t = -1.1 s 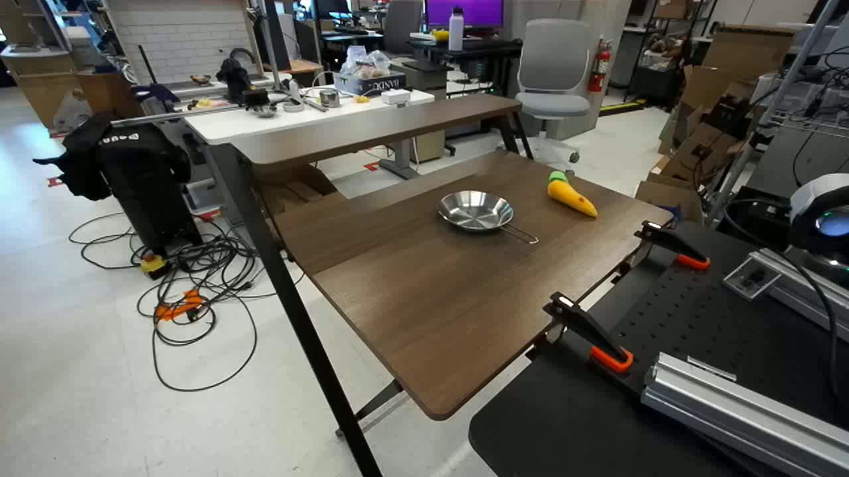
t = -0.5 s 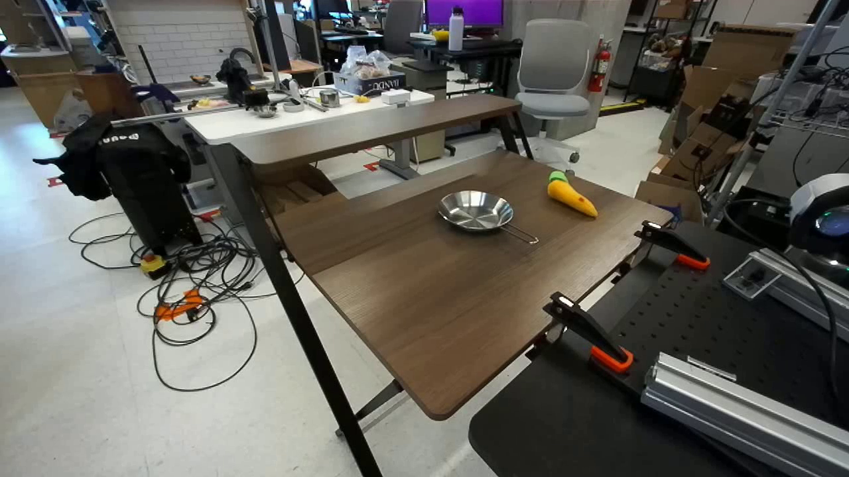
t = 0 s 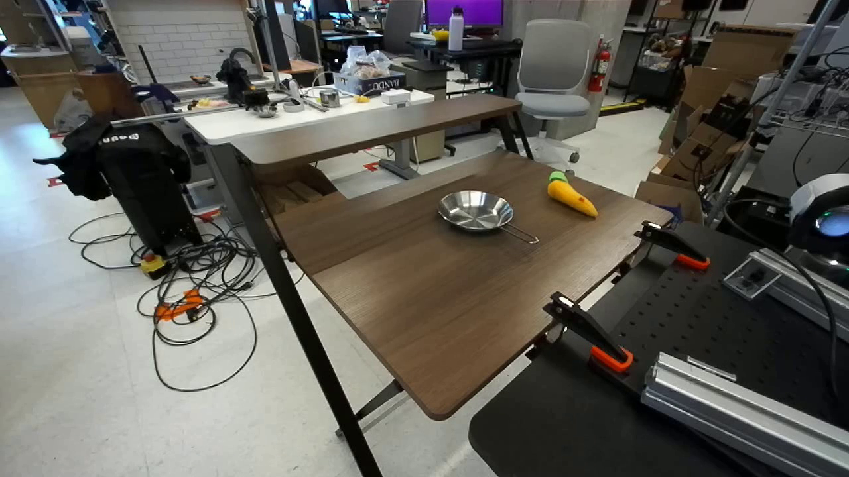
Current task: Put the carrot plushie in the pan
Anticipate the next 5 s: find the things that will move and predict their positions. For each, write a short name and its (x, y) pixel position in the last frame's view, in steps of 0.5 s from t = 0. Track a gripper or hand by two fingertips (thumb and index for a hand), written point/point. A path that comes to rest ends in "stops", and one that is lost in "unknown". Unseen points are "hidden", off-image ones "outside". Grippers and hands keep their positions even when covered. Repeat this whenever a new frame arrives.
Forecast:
human hand: outside (841, 46)/(829, 61) (811, 53)/(799, 68) (779, 60)/(766, 76) (752, 74)/(739, 94) (740, 87)/(727, 107) (742, 93)/(728, 112) (751, 95)/(735, 114) (760, 98)/(742, 115) (770, 82)/(752, 99) (780, 63)/(762, 81)
gripper: (732, 8)/(696, 9) (707, 76)/(669, 82) (685, 127)/(646, 135) (656, 136)/(619, 146) (630, 144)/(596, 156) (610, 157)/(579, 171) (593, 170)/(566, 187) (568, 178)/(543, 195) (561, 188)/(538, 205) (557, 198)/(547, 205) (555, 197)/(550, 201)

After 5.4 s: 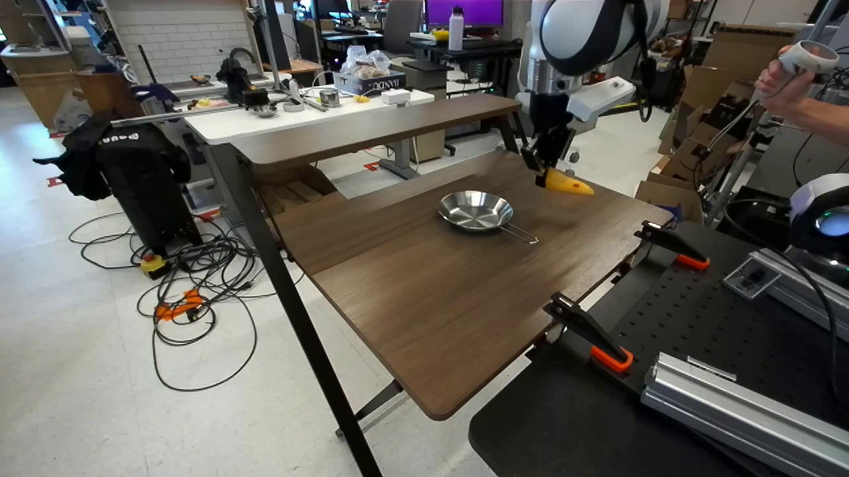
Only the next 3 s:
orange carrot plushie: (562, 182) (531, 166) (504, 174) (497, 188) (487, 209) stops
human hand: (788, 48)/(771, 66) (769, 47)/(752, 64) (752, 58)/(735, 77) (742, 62)/(729, 83) (754, 55)/(741, 76) (807, 19)/(791, 43) (838, 9)/(823, 28)
gripper: (547, 181)/(542, 185) (513, 165)/(508, 168) (485, 172)/(480, 176) (480, 185)/(473, 190) (487, 180)/(465, 196) (488, 167)/(461, 185) (499, 142)/(468, 157)

